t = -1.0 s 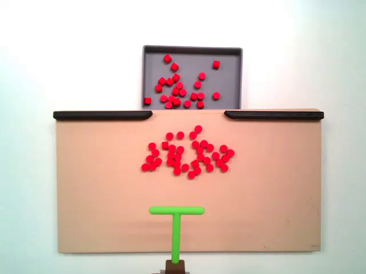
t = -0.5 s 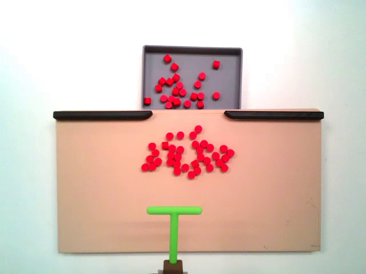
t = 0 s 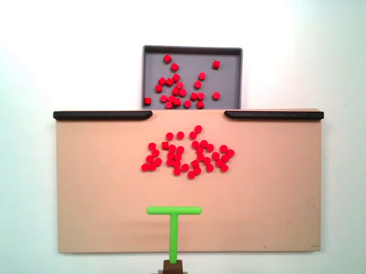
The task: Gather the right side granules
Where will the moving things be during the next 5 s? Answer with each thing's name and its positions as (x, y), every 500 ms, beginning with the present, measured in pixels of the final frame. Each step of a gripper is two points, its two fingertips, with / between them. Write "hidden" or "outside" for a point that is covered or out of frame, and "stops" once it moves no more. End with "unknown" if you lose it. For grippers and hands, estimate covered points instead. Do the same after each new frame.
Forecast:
green T-shaped pusher with brown handle: (174, 240) (173, 240) (187, 243) (226, 250) (260, 269) (274, 247) (293, 212) (287, 195) (280, 179) (274, 174) (268, 172)
black robot gripper: outside outside outside outside outside (298, 272)/(307, 247) (315, 235)/(325, 211) (308, 217)/(317, 193) (301, 199)/(309, 175) (295, 194)/(303, 170) (289, 191)/(296, 168)

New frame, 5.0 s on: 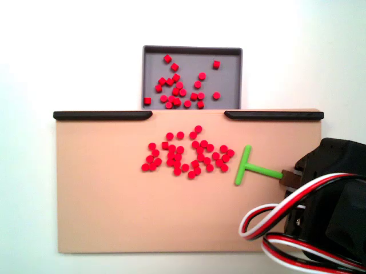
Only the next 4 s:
green T-shaped pusher with brown handle: (268, 172) (261, 171) (254, 170) (244, 168) (231, 166) (253, 164) (265, 165) (236, 173) (207, 182)
pile of red cylindrical granules: (189, 155) (188, 155) (187, 155) (184, 155) (179, 155) stops
black robot gripper: (289, 191)/(296, 168) (282, 189)/(289, 167) (275, 188)/(282, 165) (265, 186)/(271, 163) (253, 183)/(258, 160) (271, 186)/(282, 164) (277, 192)/(294, 171) (236, 203)/(258, 193) (194, 215)/(222, 214)

